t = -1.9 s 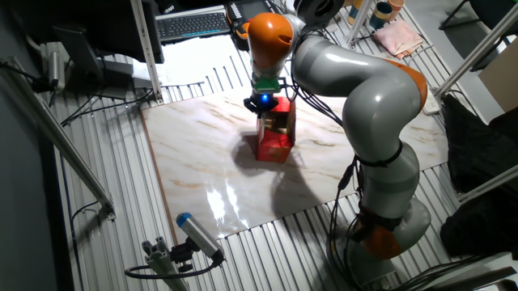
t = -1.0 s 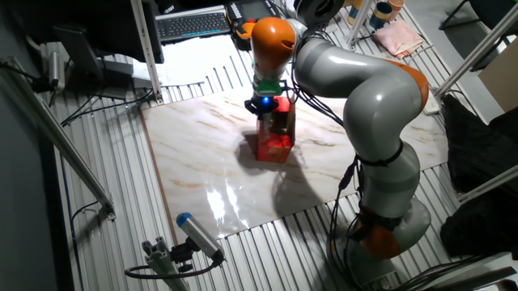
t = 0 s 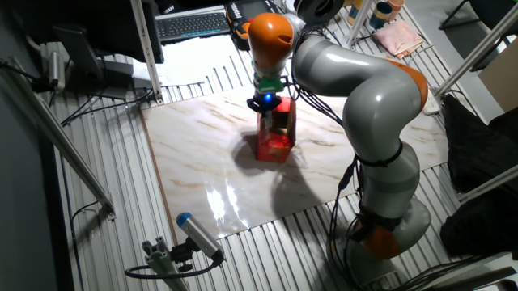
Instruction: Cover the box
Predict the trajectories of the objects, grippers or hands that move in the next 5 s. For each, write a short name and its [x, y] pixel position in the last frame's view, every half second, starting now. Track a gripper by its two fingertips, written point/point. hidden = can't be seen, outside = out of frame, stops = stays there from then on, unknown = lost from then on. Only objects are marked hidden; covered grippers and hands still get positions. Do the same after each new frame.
gripper: [261, 115]/[261, 115] [265, 114]/[265, 114] [264, 115]/[264, 115] [262, 117]/[262, 117] [262, 118]/[262, 118] [263, 116]/[263, 116] [269, 113]/[269, 113] [282, 110]/[282, 110] [289, 109]/[289, 109] [294, 111]/[294, 111] [296, 111]/[296, 111]

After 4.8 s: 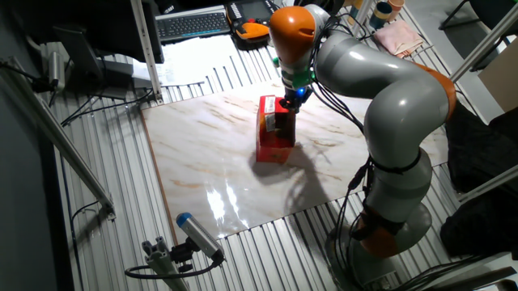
gripper: [295, 111]/[295, 111] [297, 111]/[297, 111] [297, 111]/[297, 111] [299, 112]/[299, 112] [293, 111]/[293, 111] [283, 113]/[283, 113] [280, 114]/[280, 114] [278, 114]/[278, 114] [278, 113]/[278, 113] [276, 110]/[276, 110] [271, 110]/[271, 110]

